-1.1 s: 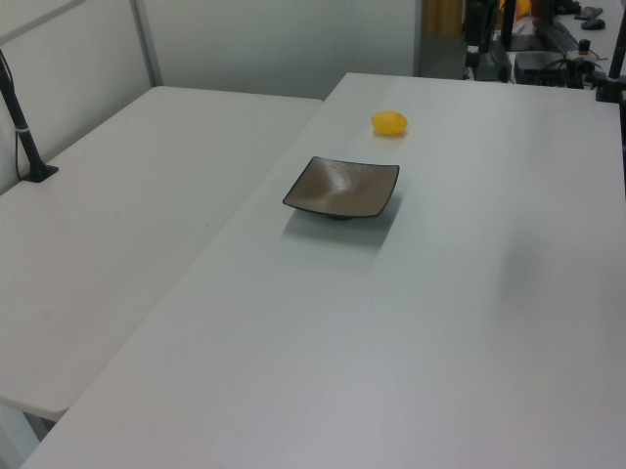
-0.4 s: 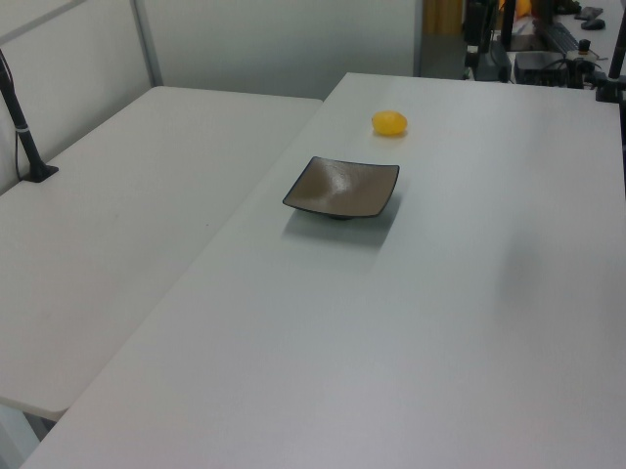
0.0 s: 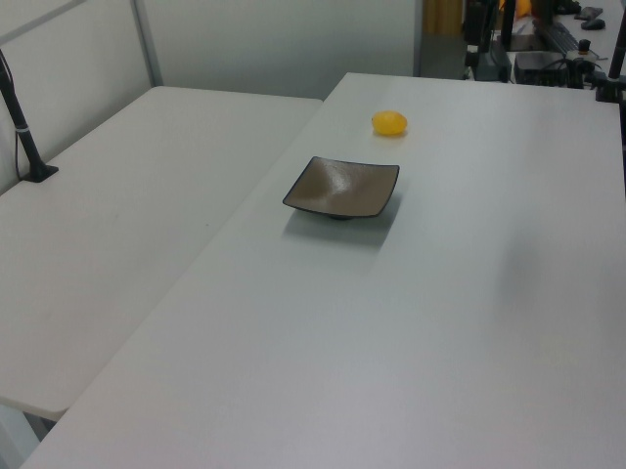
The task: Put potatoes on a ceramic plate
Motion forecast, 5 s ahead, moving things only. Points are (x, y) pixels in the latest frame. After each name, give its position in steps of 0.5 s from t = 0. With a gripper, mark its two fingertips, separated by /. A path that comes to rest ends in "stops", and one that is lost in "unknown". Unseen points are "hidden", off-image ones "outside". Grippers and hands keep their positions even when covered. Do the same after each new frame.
yellow potato: (389, 123) (389, 123) (389, 123) (389, 123) (389, 123) (389, 123) (389, 123) (389, 124) (388, 119) (387, 110) (395, 63)
gripper: (482, 53)/(471, 66) (465, 48)/(452, 61) (437, 29)/(417, 41) (419, 29)/(397, 42) (415, 53)/(392, 63) (401, 80)/(380, 92) (399, 99)/(378, 113) (399, 115)/(379, 129) (394, 123)/(381, 132) (391, 110)/(378, 119) (400, 61)/(387, 69)

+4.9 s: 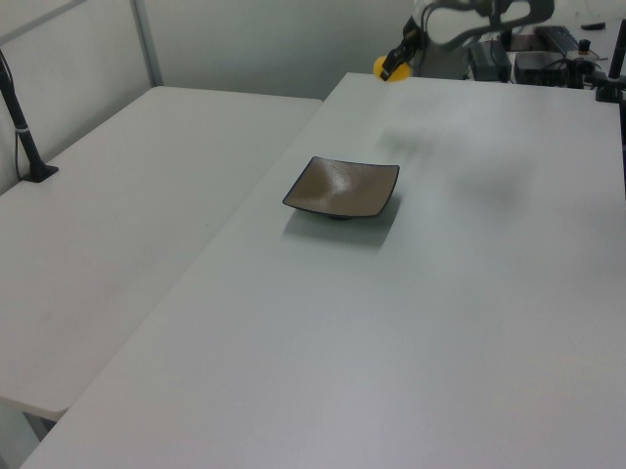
yellow potato: (392, 68) (404, 44) (392, 66) (365, 112) (337, 146) (337, 178) (348, 190) stops
gripper: (397, 70)/(384, 79) (411, 43)/(399, 51) (397, 67)/(387, 75) (370, 114)/(358, 122) (340, 149)/(327, 158) (339, 175)/(327, 186) (349, 179)/(332, 194) (357, 146)/(338, 160) (431, 76)/(414, 87) (506, 47)/(493, 59) (481, 60)/(469, 74)

